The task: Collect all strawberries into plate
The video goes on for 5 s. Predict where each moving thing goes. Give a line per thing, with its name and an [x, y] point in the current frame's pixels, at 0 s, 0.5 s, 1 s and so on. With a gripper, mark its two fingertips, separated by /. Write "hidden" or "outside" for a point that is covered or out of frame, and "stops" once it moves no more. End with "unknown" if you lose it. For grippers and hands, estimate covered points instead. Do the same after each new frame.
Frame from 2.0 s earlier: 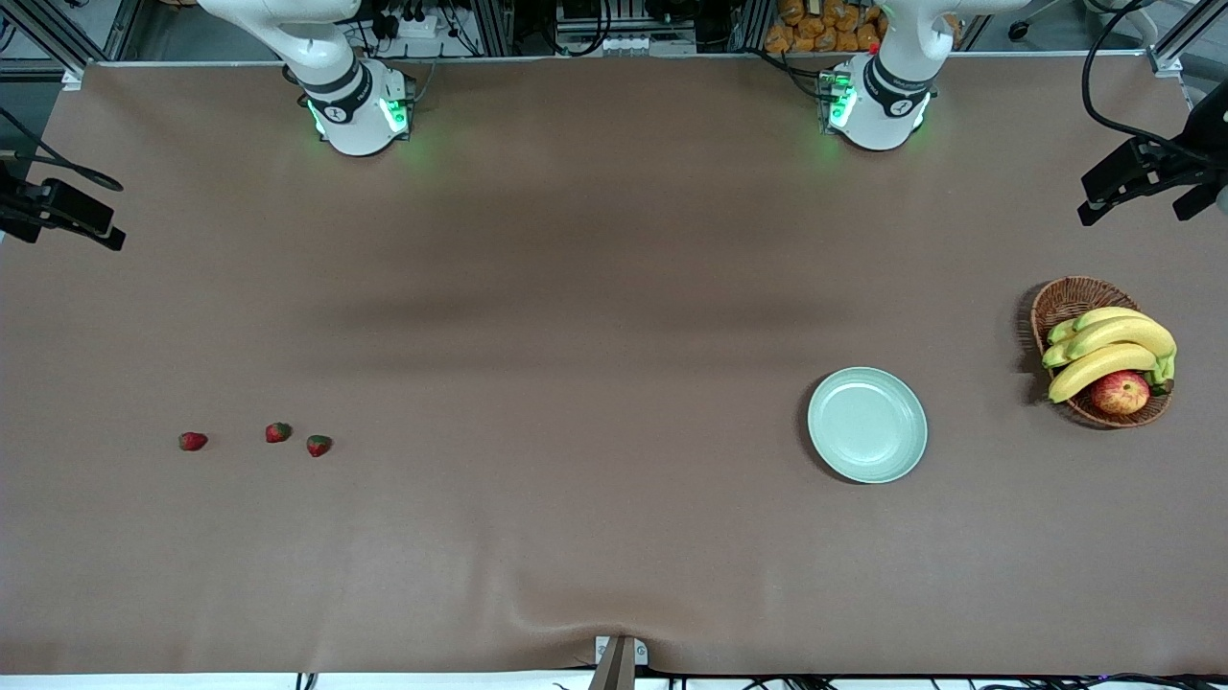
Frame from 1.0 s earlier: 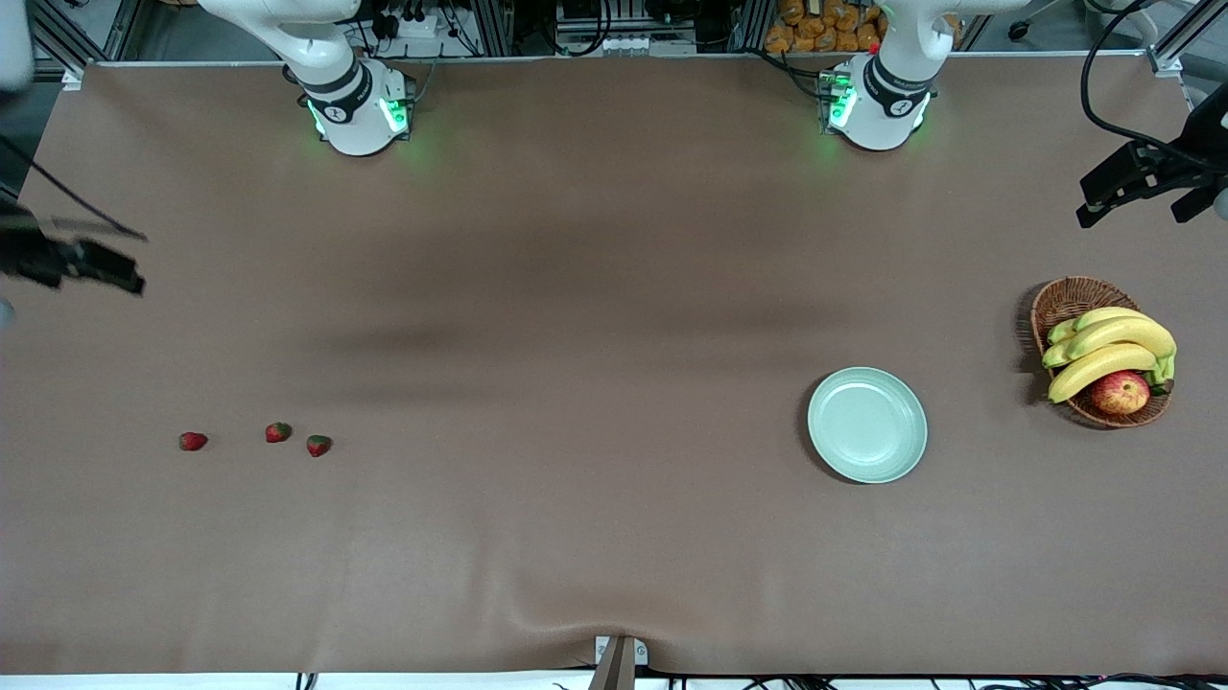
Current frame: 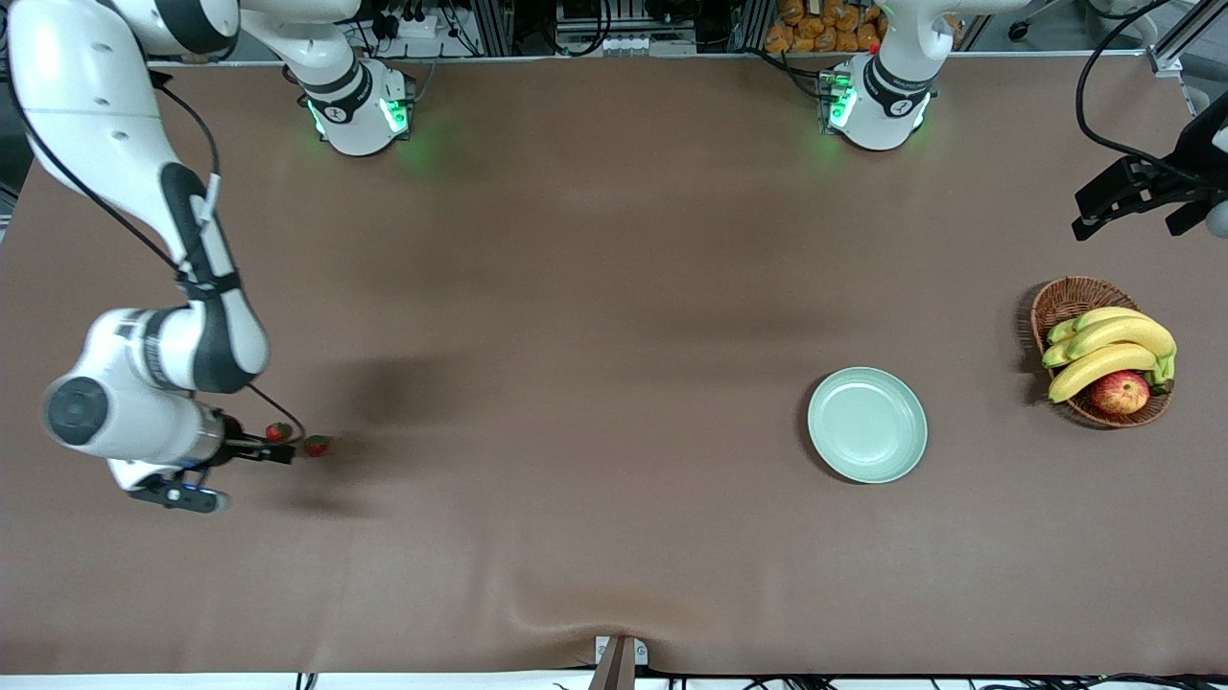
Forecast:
robot's left gripper: [1078, 236]/[1164, 229] [1078, 243]/[1163, 236] [1110, 245]/[1193, 233] [1104, 247]/[1185, 235] [1111, 264]/[1192, 252] [1061, 293]/[1138, 284] [1001, 292]/[1074, 284] [965, 298]/[1037, 293] [898, 315]/[966, 311] [797, 346]/[858, 332] [680, 360]/[733, 344]
robot's right gripper: [240, 446]/[290, 456] [295, 441]/[342, 456] [295, 437]/[340, 452] [317, 443]/[333, 450] [342, 449]/[359, 452] [443, 441]/[460, 434] [586, 395]/[598, 382] [638, 390]/[646, 375] [643, 394]/[659, 362] [588, 433]/[619, 388] [407, 494]/[455, 459]

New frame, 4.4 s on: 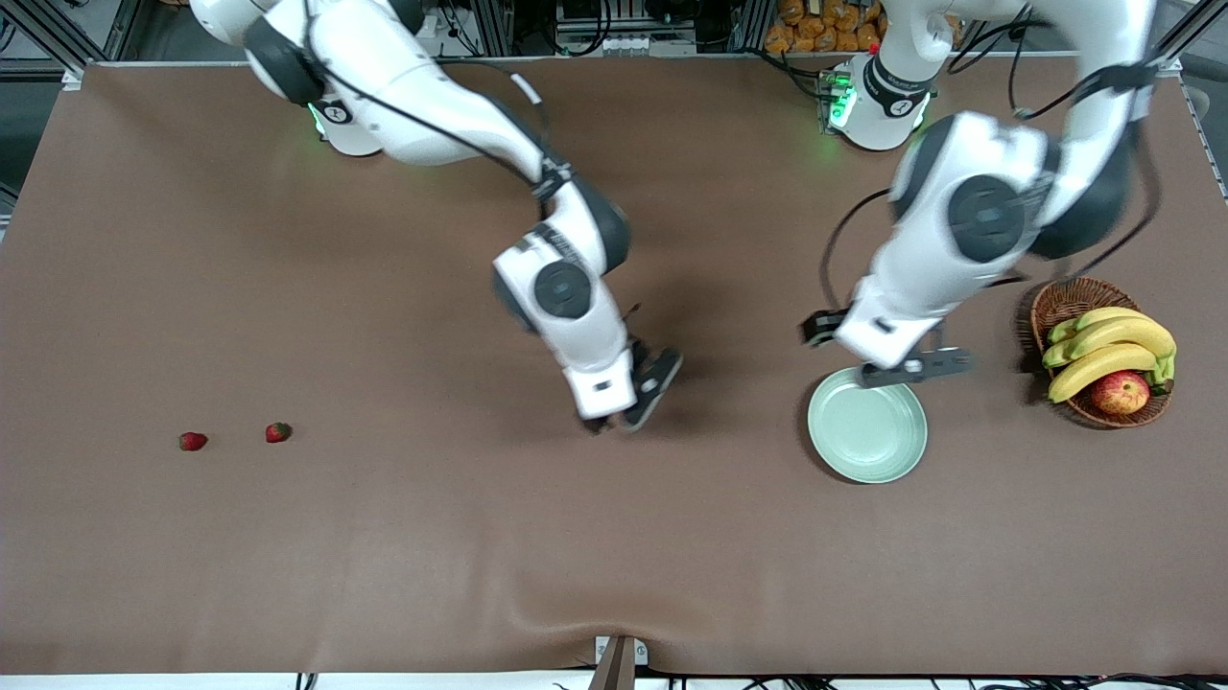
robot's left gripper: [818, 343]/[880, 332] [690, 356]/[744, 338] [637, 380]/[687, 368] [637, 375]/[678, 368] [649, 375]/[671, 371] [662, 396]/[680, 391] [767, 435]/[785, 429] [859, 433]/[876, 425] [874, 441]/[915, 424] [888, 442]/[944, 419] [870, 438]/[928, 416]
robot's right gripper: [608, 423]/[637, 378] [428, 491]/[475, 454] [285, 479]/[336, 458] [243, 450]/[294, 428] [238, 456]/[284, 424] [232, 457]/[274, 422] [244, 459]/[283, 422] [254, 454]/[292, 417] [256, 452]/[292, 417] [268, 444]/[284, 428] [306, 467]/[321, 447]

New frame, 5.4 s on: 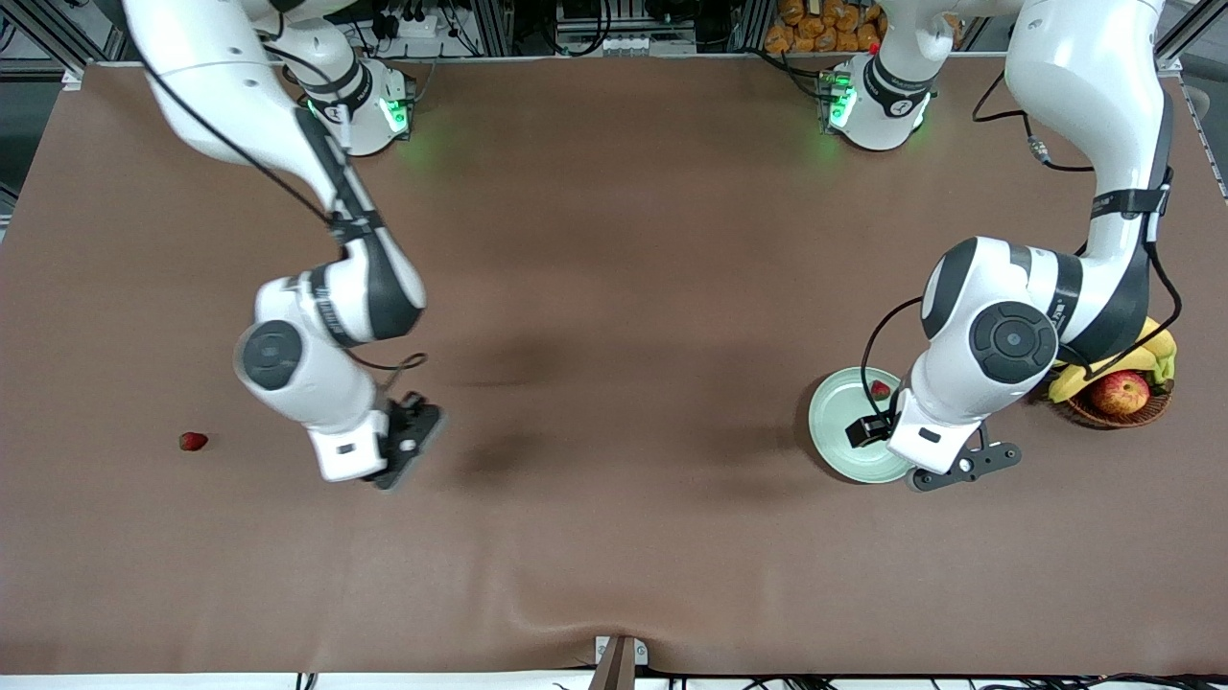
robot's left gripper: [865, 441]/[923, 422] [853, 438]/[910, 422] [843, 436]/[898, 419] [831, 433]/[886, 417] [801, 429]/[853, 409] [758, 434]/[808, 411] [707, 430]/[754, 407] [646, 426]/[690, 402] [634, 420]/[672, 401] [646, 417]/[665, 407] [658, 420]/[674, 412]
robot's right gripper: [410, 464]/[425, 444] [554, 441]/[567, 422] [639, 411]/[651, 394] [652, 415]/[676, 386] [596, 457]/[638, 418] [385, 509]/[440, 486] [216, 467]/[273, 464] [159, 429]/[213, 432] [146, 438]/[201, 431] [153, 444]/[208, 432] [164, 446]/[217, 434]

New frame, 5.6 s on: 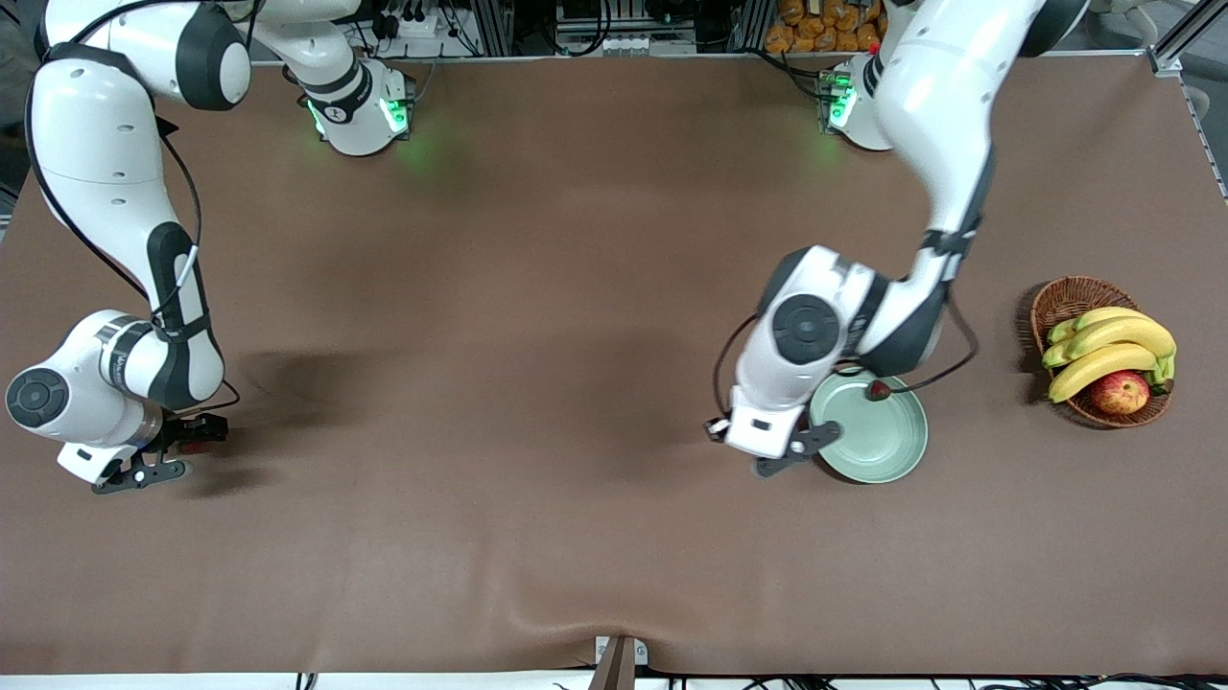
red strawberry: [192, 441] [192, 441] [192, 441] [286, 445] [391, 449] [460, 452] hidden hidden hidden [658, 395] [658, 395]
robot's left gripper: [734, 435]/[751, 426] [819, 421]/[838, 414] [887, 431]/[906, 426] [892, 439]/[924, 430] [891, 435]/[948, 420] [894, 423]/[954, 407] [911, 427]/[971, 410] [910, 429]/[970, 411] [884, 425]/[944, 410] [868, 422]/[928, 408] [762, 414]/[815, 394]
robot's right gripper: [166, 447]/[219, 435] [183, 439]/[207, 434] [183, 441]/[204, 436] [193, 466]/[216, 459] [329, 486]/[349, 474] [500, 434]/[517, 421] [611, 392]/[625, 379] [640, 399]/[657, 383] [618, 420]/[658, 384] [495, 444]/[547, 412] [303, 399]/[365, 370]

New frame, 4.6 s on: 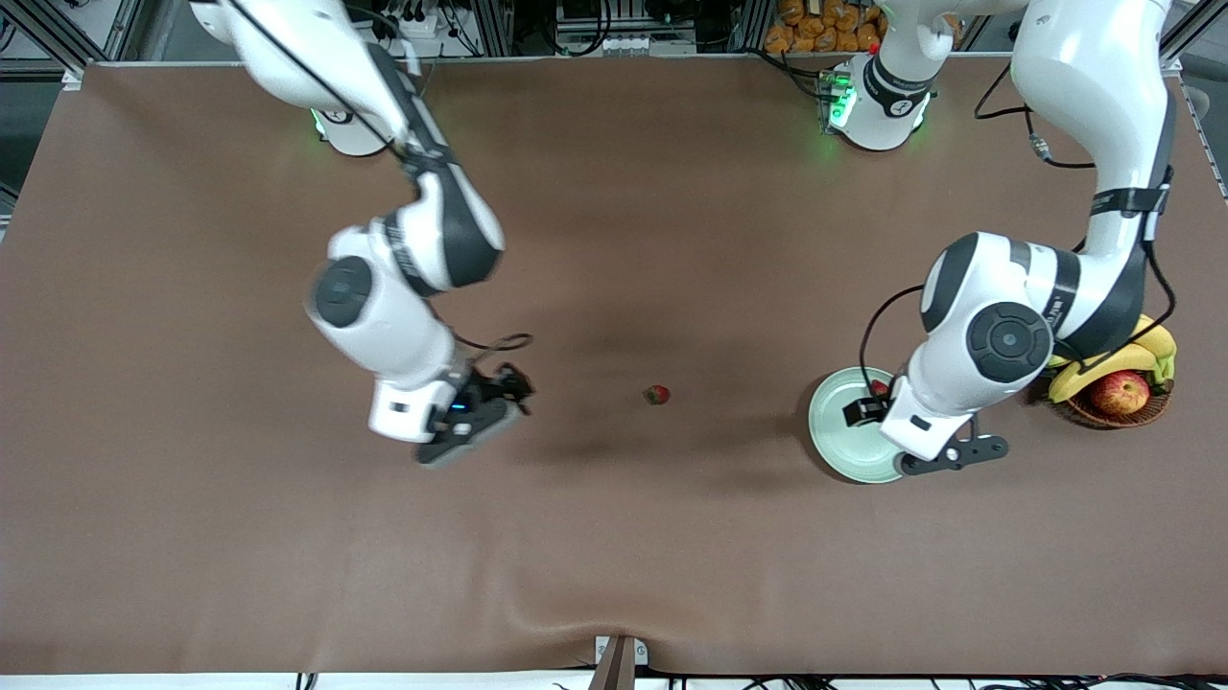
robot's left gripper: [860, 420]/[919, 407] [742, 412]/[794, 392] [670, 403]/[715, 378] [649, 403]/[686, 382] [650, 403]/[682, 385] [644, 404]/[673, 388] [650, 402]/[667, 393] [670, 422]/[686, 412] [770, 421]/[790, 413] [865, 410]/[887, 407] [887, 419]/[911, 417]
robot's right gripper: [468, 442]/[521, 410] [259, 384]/[324, 357] [99, 320]/[173, 310] [60, 256]/[136, 257] [25, 230]/[105, 232] [33, 240]/[115, 239] [49, 242]/[129, 239] [48, 245]/[126, 243] [45, 246]/[124, 243] [34, 251]/[112, 250] [37, 262]/[115, 261]

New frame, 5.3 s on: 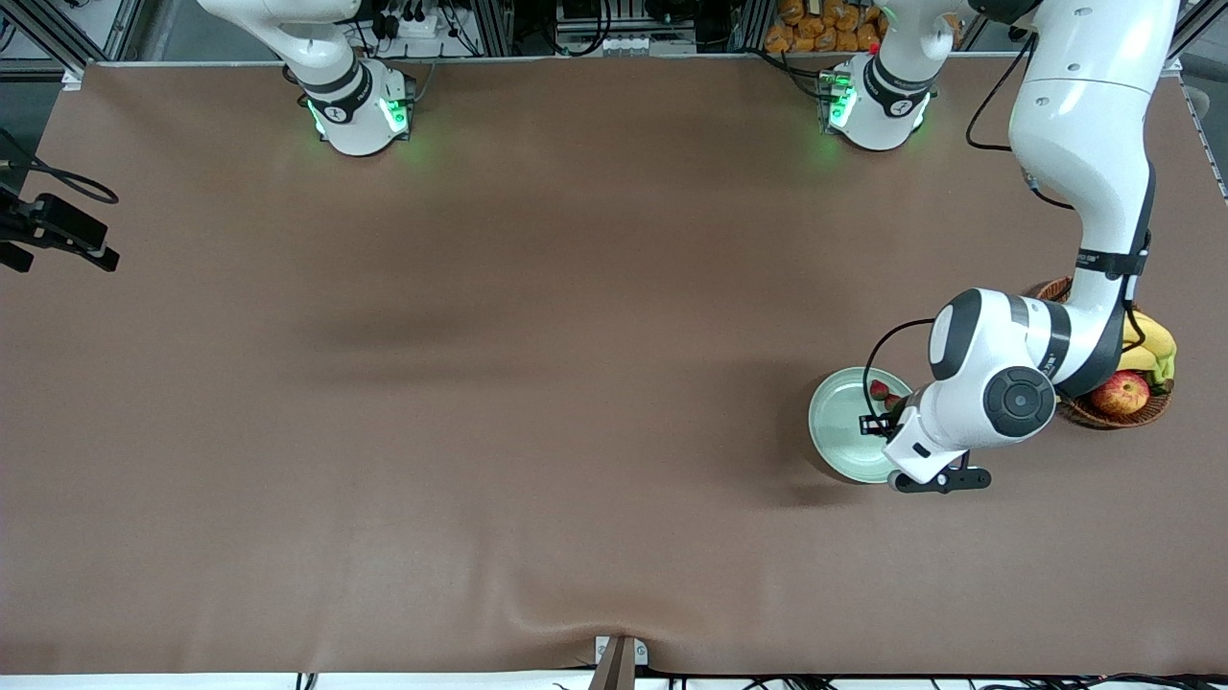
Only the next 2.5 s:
robot's left gripper: [872, 429]/[898, 427] [898, 429]/[960, 423] [985, 386]/[1060, 374] [1068, 287]/[1154, 267] [1085, 268]/[1171, 254] [1074, 244]/[1160, 234]

